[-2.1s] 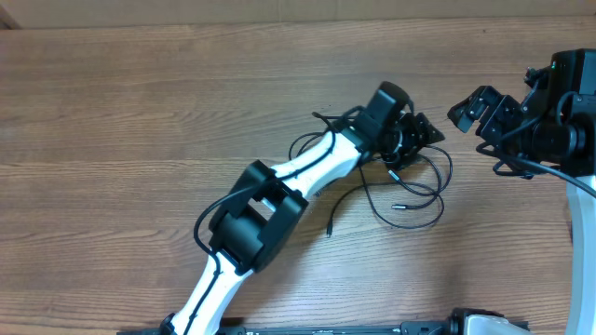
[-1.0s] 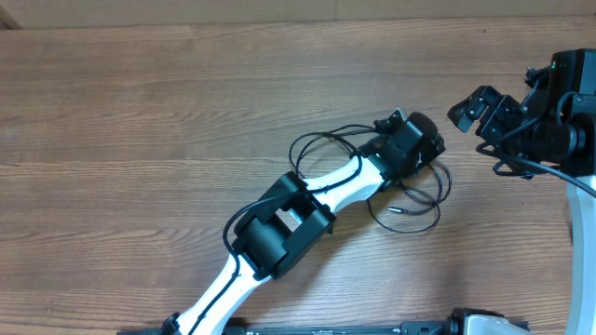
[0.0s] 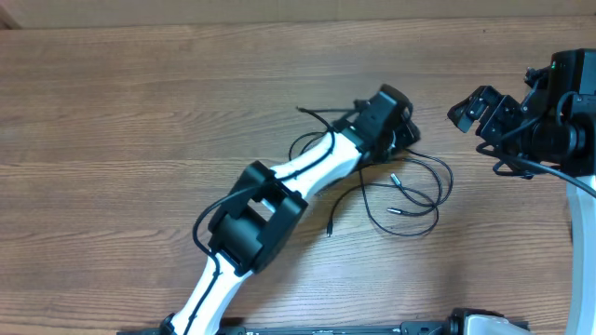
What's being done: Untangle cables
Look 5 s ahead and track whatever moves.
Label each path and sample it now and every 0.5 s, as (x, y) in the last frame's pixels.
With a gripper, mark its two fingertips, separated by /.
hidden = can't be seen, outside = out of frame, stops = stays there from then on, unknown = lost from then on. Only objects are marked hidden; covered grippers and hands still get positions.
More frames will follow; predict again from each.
long black cable: (371, 168) (371, 168) (370, 168) (369, 166) (367, 165) (335, 159) (302, 153) (282, 150) (279, 152) (276, 154) (263, 156)
short black cable: (384, 189) (384, 189) (383, 189) (382, 187) (380, 186) (347, 180) (314, 173) (293, 171) (289, 174) (285, 177) (273, 180)
robot's left gripper: (401, 147)/(420, 134) (429, 160)/(443, 150) (432, 161)/(444, 153) (432, 164)/(444, 156) (434, 152)/(434, 152) (374, 117)/(375, 117) (329, 110)/(330, 110) (302, 109)/(302, 109) (306, 116)/(306, 116) (304, 117)/(304, 117) (262, 115)/(262, 115)
robot's right gripper: (451, 114)/(491, 146) (451, 114)/(491, 146) (451, 114)/(491, 146) (451, 114)/(491, 146) (451, 114)/(491, 146) (451, 114)/(491, 146) (451, 114)/(491, 146) (451, 114)/(491, 146) (454, 96)/(493, 127) (427, 119)/(459, 155) (363, 169)/(395, 193)

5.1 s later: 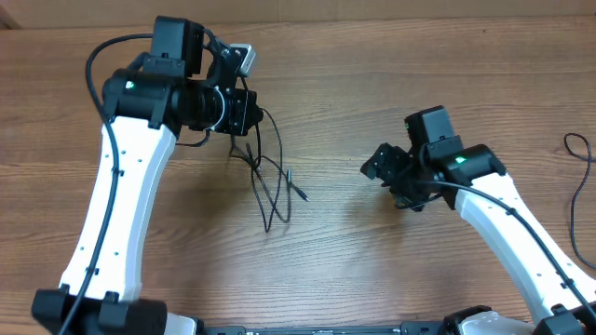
long black cable: (261, 156) (258, 141) (261, 125) (287, 122) (295, 110) (286, 91) (256, 100) (211, 126) (222, 126) (226, 131) (230, 135)
short black cable: (271, 181) (267, 177) (266, 176) (288, 186) (299, 187) (320, 181) (348, 167) (359, 160) stops
robot's left gripper: (261, 115)/(261, 115) (259, 84)/(259, 84) (288, 53)/(288, 53) (312, 50)/(312, 50) (296, 56)/(296, 57) (206, 18)/(206, 18) (153, 10)/(153, 10) (137, 23)/(137, 23) (171, 23)/(171, 23) (176, 28)/(176, 28) (175, 42)/(175, 42)
robot's right gripper: (362, 169)/(390, 190) (296, 181)/(333, 183) (272, 165)/(309, 156) (266, 137)/(300, 117) (293, 145)/(334, 137) (337, 152)/(380, 153) (369, 151)/(410, 160) (349, 138)/(388, 135) (288, 181)/(320, 153) (311, 168)/(311, 168) (327, 171)/(327, 171)

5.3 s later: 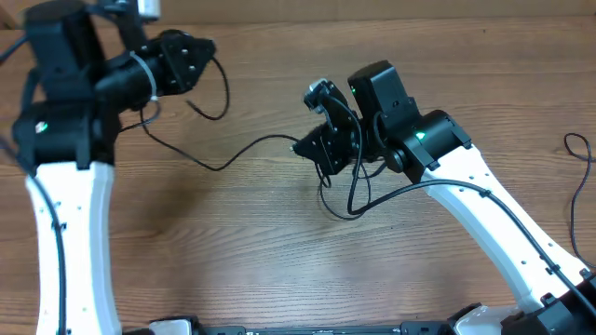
long black cable: (233, 138) (252, 130) (269, 123) (278, 121) (289, 119) (352, 100) (449, 69) (511, 66) (518, 95) stops
robot's left gripper: (215, 47)/(215, 47) (259, 65)/(259, 65) (293, 79)/(293, 79) (297, 80)/(297, 80) (303, 83)/(303, 83) (270, 106)/(303, 82) (251, 112)/(288, 89) (250, 113)/(287, 89) (239, 112)/(278, 89) (224, 112)/(266, 90) (222, 112)/(264, 89)
robot's right gripper: (297, 148)/(297, 148) (287, 127)/(287, 127) (294, 106)/(294, 105) (296, 103)/(299, 101) (296, 99)/(296, 99) (369, 39)/(369, 39) (528, 4)/(529, 4) (525, 38)/(535, 42) (481, 49)/(515, 69) (371, 103)/(410, 117) (341, 127)/(381, 137)

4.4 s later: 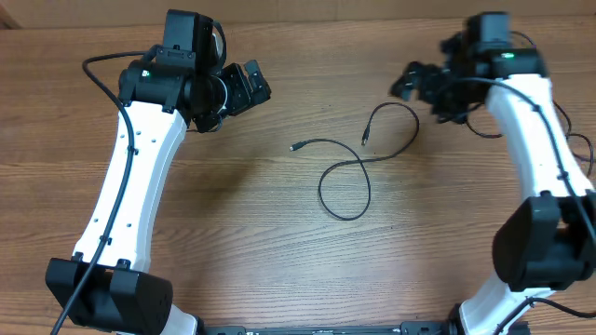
robot's right gripper: (387, 93)/(424, 110) (343, 127)/(382, 137) (341, 127)/(381, 136) (340, 124)/(380, 134) (340, 119)/(380, 128) (343, 120)/(384, 128) (326, 133)/(367, 143) (332, 149)/(371, 166) (350, 154)/(378, 166) (355, 162)/(371, 167) (356, 163)/(356, 163)

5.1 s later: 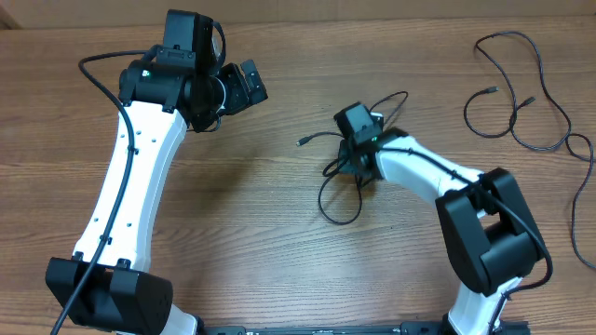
short black cable: (355, 156) (363, 127) (365, 121) stops
robot's right gripper: (356, 159)/(356, 159) (399, 62)/(399, 62) (382, 80)/(422, 85) (356, 116)/(395, 133) (331, 135)/(370, 150) (331, 147)/(369, 160) (325, 161)/(363, 166) (318, 164)/(356, 165) (315, 166)/(353, 166) (312, 164)/(351, 164) (318, 159)/(352, 153)

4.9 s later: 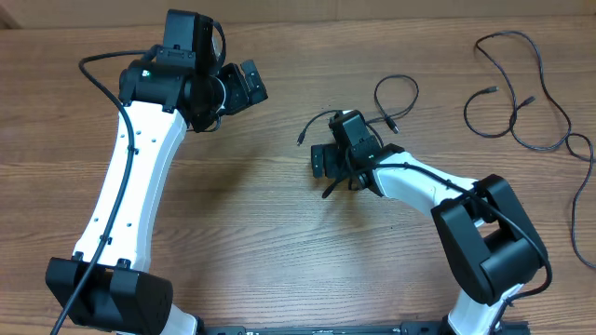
short black cable: (364, 120) (364, 119) (390, 96) (402, 86) stops
robot's right gripper: (314, 158)/(353, 154) (335, 159)/(335, 159) (377, 111)/(377, 111) (388, 77)/(395, 77) (354, 85)/(395, 87) (380, 92)/(427, 101) (382, 111)/(430, 121) (382, 111)/(430, 121) (403, 121)/(455, 129) (422, 145)/(478, 153) (450, 177)/(509, 185)

